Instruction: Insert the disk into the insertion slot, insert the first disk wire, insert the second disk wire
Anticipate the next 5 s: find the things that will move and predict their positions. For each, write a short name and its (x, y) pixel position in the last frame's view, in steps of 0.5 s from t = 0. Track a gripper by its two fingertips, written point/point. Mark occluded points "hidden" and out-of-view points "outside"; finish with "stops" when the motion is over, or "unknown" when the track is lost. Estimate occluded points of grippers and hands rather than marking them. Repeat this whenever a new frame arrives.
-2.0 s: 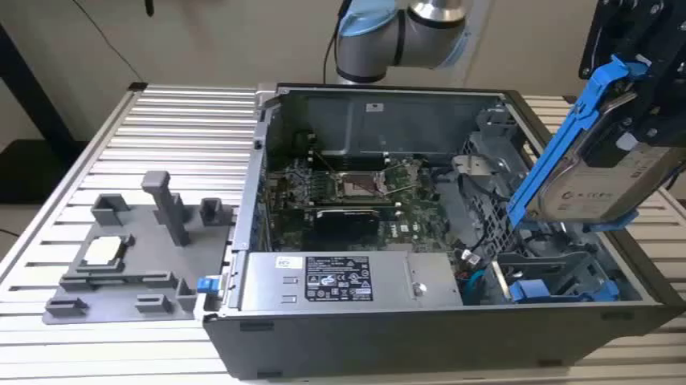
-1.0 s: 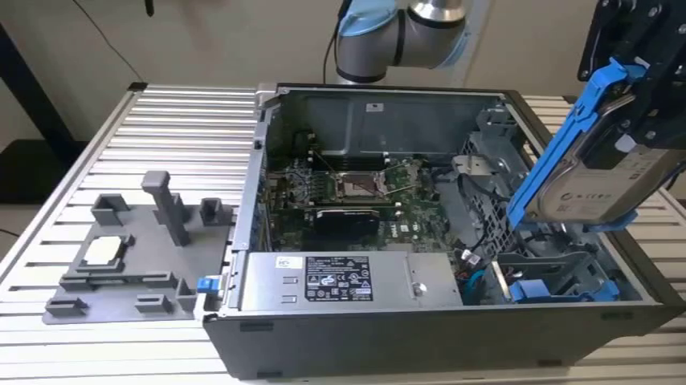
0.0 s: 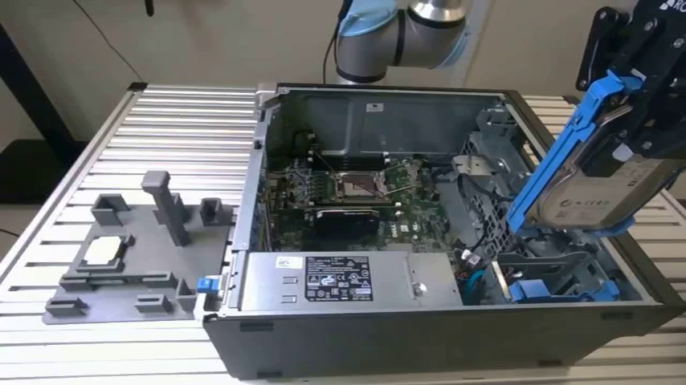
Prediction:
hard disk in blue caddy: (612, 165) (611, 169) (609, 173) (607, 178) (606, 180) (602, 184) (599, 189) (597, 193) (594, 197) (592, 201) (589, 205)
gripper: (578, 155)/(594, 174) (578, 159)/(594, 178) (577, 163)/(592, 183) (575, 168)/(590, 187) (574, 169)/(589, 189) (571, 173)/(586, 192) (569, 177)/(584, 197) (568, 181)/(583, 200) (567, 185)/(582, 204) (567, 189)/(581, 208) (567, 194)/(581, 213)

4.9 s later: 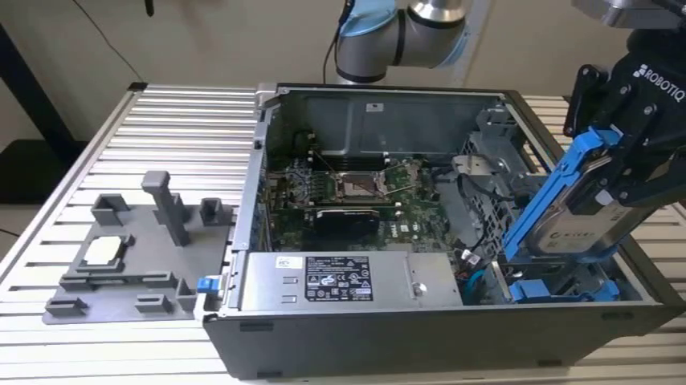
hard disk in blue caddy: (590, 204) (587, 209) (584, 214) (580, 219) (578, 224) (575, 229) (572, 235) (570, 240) (567, 245) (564, 249) (558, 259)
gripper: (567, 193)/(581, 212) (566, 199)/(581, 218) (563, 205)/(577, 225) (562, 208)/(576, 227) (562, 211)/(576, 230) (559, 215)/(572, 235) (554, 221)/(567, 241) (550, 227)/(562, 246) (546, 233)/(558, 252) (542, 237)/(554, 256) (540, 240)/(551, 259)

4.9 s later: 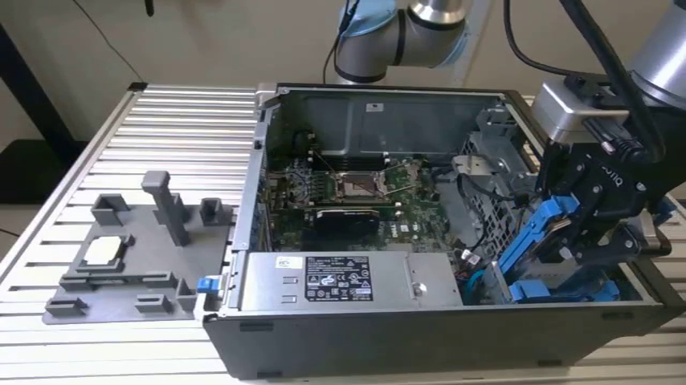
hard disk in blue caddy: (562, 253) (543, 282) (536, 294) stops
gripper: (540, 240)/(551, 259) (538, 237)/(554, 264) (538, 230)/(559, 265) (547, 228)/(569, 263) (561, 225)/(583, 260) (569, 221)/(592, 256) (568, 219)/(591, 253) (569, 217)/(593, 251) (574, 217)/(598, 251) (575, 215)/(599, 248) (572, 209)/(596, 241)

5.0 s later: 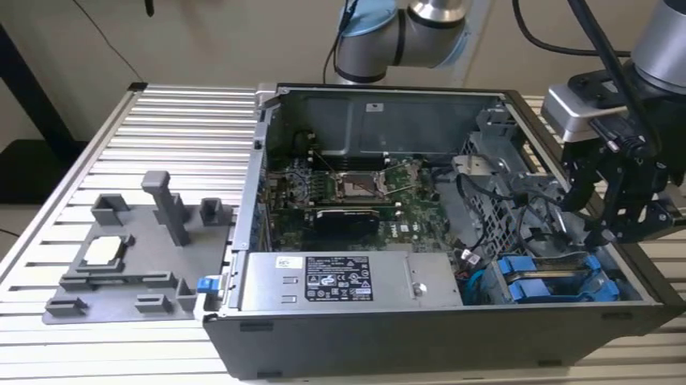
gripper: (572, 209)/(596, 241) (573, 206)/(597, 238) (577, 206)/(601, 238) (583, 206)/(609, 237) (588, 206)/(613, 237) (590, 206)/(617, 237) (588, 206)/(615, 237) stops

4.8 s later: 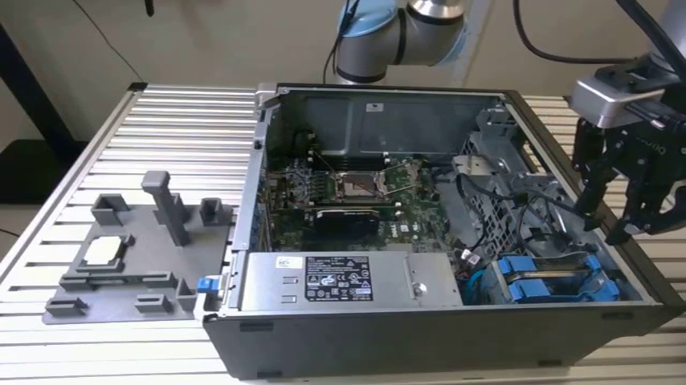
gripper: (585, 210)/(616, 239) (585, 209)/(615, 237) (590, 214)/(610, 232) (591, 215)/(611, 233) (590, 213)/(610, 230) (588, 211)/(608, 228) (588, 211)/(607, 227) (590, 214)/(604, 225) stops

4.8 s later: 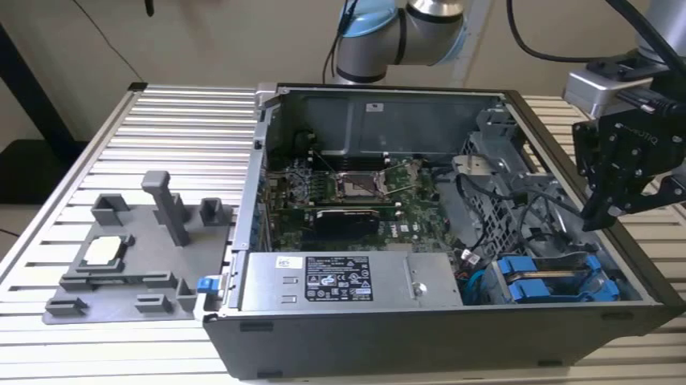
black disk cable: (542, 206) (542, 208) (541, 210) (540, 211) (538, 215) stops
gripper: (594, 217)/(600, 223) (593, 217)/(600, 223) (593, 220)/(600, 226) (593, 227)/(600, 233) (589, 233)/(595, 240) (585, 240)/(592, 246) (586, 245)/(593, 251) (581, 241)/(588, 247) (574, 232)/(580, 239) stops

